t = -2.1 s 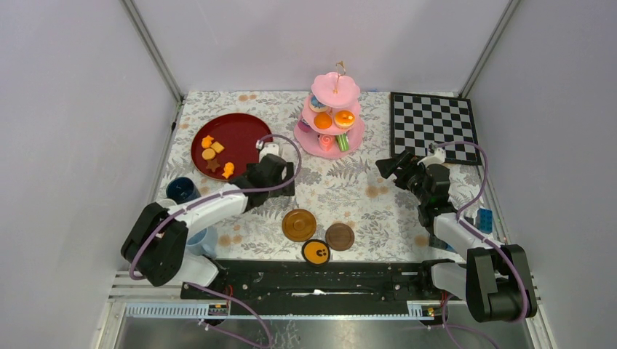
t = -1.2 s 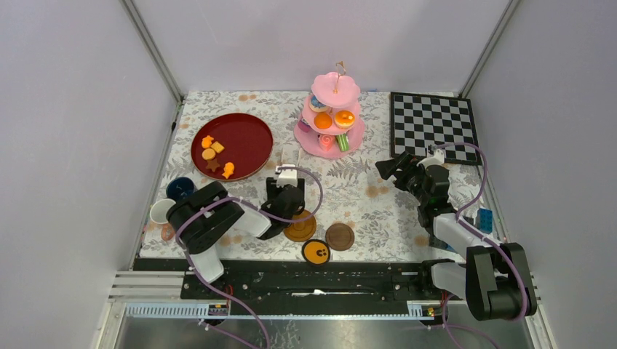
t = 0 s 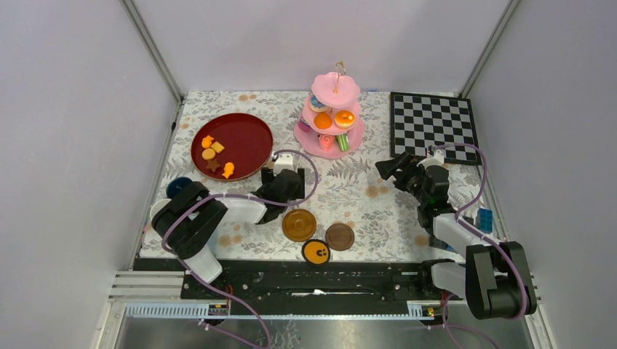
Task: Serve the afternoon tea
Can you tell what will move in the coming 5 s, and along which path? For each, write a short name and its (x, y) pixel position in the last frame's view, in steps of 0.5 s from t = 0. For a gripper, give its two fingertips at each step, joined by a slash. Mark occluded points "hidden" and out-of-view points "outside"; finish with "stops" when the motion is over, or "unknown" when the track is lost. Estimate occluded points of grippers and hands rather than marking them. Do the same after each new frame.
metal tongs with white tips: (285, 171) (282, 171) (275, 170) (246, 166) (227, 162) (224, 164) (223, 167) (224, 169) (224, 171) (224, 173) (223, 177)
robot's left gripper: (276, 183)/(299, 184) (281, 181)/(292, 181) (279, 178)/(289, 178) (238, 160)/(247, 157) (223, 172)/(232, 170) (217, 169)/(226, 168) (217, 173)/(227, 172) (219, 178)/(228, 177) (218, 179)/(228, 178) stops

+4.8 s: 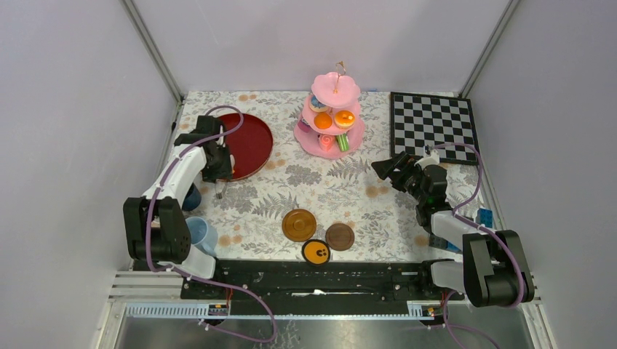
metal tongs with white tips: (224, 174) (223, 181) (233, 167) (243, 152) (258, 136) (283, 118) (308, 101) (315, 93) (283, 108) (225, 138) (209, 156)
orange fish-shaped cookie: (228, 170) hidden hidden hidden (263, 114) (292, 100) (321, 85) (332, 82) stops
robot's left gripper: (218, 182)/(228, 180) (219, 187)/(229, 185) (221, 185)/(229, 184) (226, 167)/(232, 165) (267, 128)/(273, 127) (304, 102)/(310, 101) (311, 104)/(317, 102) (311, 99)/(319, 97) (302, 100)/(311, 98) (220, 136)/(229, 132) (206, 167)/(216, 164)

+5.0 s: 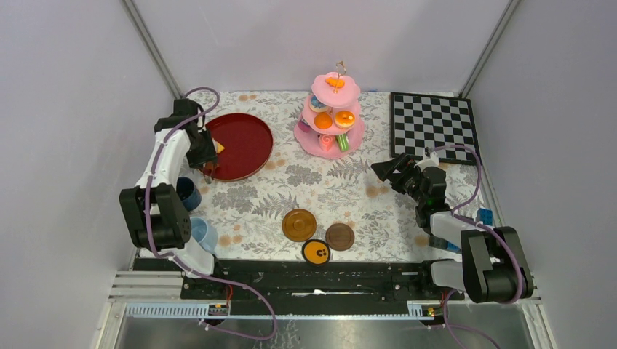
metal tongs with white tips: (208, 157) (208, 166) (208, 167) (209, 167) (211, 167) (223, 149) (262, 119) (304, 103) (317, 105) (317, 104) (314, 96)
brown star cookie: (213, 165) hidden hidden hidden hidden (230, 123) (274, 97) (321, 82) (333, 86) stops
robot's left gripper: (205, 167)/(215, 165) (205, 176)/(215, 173) (203, 176)/(214, 173) (205, 176)/(215, 173) (208, 175)/(216, 172) (216, 157)/(222, 155) (254, 120)/(261, 119) (308, 112)/(314, 112) (312, 110)/(318, 109) (311, 111)/(319, 110) (311, 102)/(321, 101)

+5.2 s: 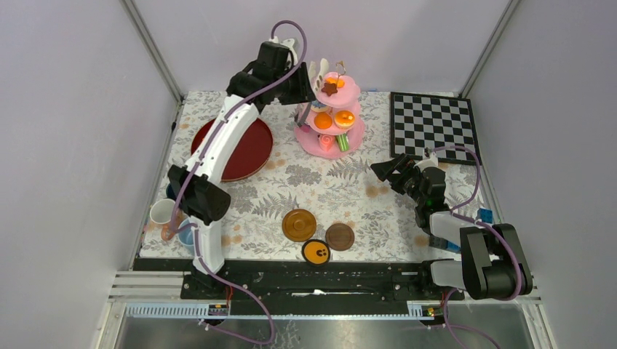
metal tongs with white tips: (310, 93) (224, 139) (219, 155) (218, 156) (217, 156) (222, 157) (223, 158) (223, 158) (222, 159) (221, 158) (218, 155)
robot's left gripper: (303, 98)/(314, 97) (217, 141)/(228, 137) (213, 164)/(223, 158) (219, 170)/(227, 163) (222, 172)/(230, 164) (221, 168)/(229, 159) (225, 168)/(235, 161) (226, 168)/(235, 162) (226, 171)/(235, 166) (225, 171)/(232, 167) (225, 169)/(228, 167)

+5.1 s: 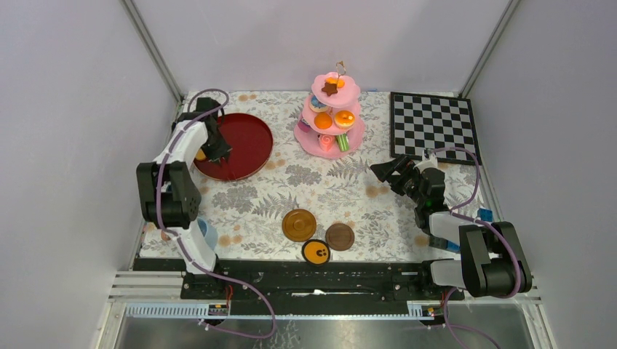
metal tongs with white tips: (217, 154) (261, 146) (304, 134) (326, 124) (334, 118) (334, 118) (309, 113) (284, 109) (224, 161) (231, 167) (232, 169)
square yellow biscuit: hidden (280, 114) (309, 102) hidden hidden hidden hidden (343, 97) stops
robot's left gripper: (222, 163)/(225, 162) (253, 150)/(256, 149) (303, 138)/(307, 138) (330, 129)/(334, 130) (332, 125)/(337, 126) (329, 123)/(338, 125) (329, 122)/(339, 123) (301, 116)/(312, 117) (215, 169)/(225, 167) (228, 174)/(240, 172) (226, 178)/(243, 173)

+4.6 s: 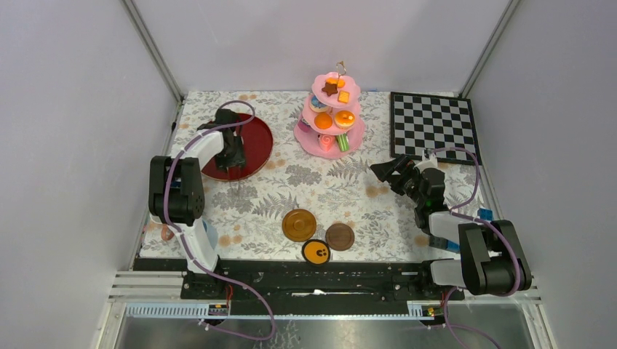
metal tongs with white tips: (234, 168) (232, 169) (230, 167) (227, 163) (218, 158) (211, 150) (206, 140) (203, 131) (204, 135) stops
robot's left gripper: (228, 171)/(241, 168) (225, 178)/(242, 173) (229, 178)/(242, 173) (230, 176)/(238, 173) (210, 164)/(220, 160) (208, 163)/(218, 160) (202, 153)/(212, 150) (198, 146)/(209, 143) (199, 149)/(209, 146) (201, 149)/(210, 146) (206, 152)/(213, 150)

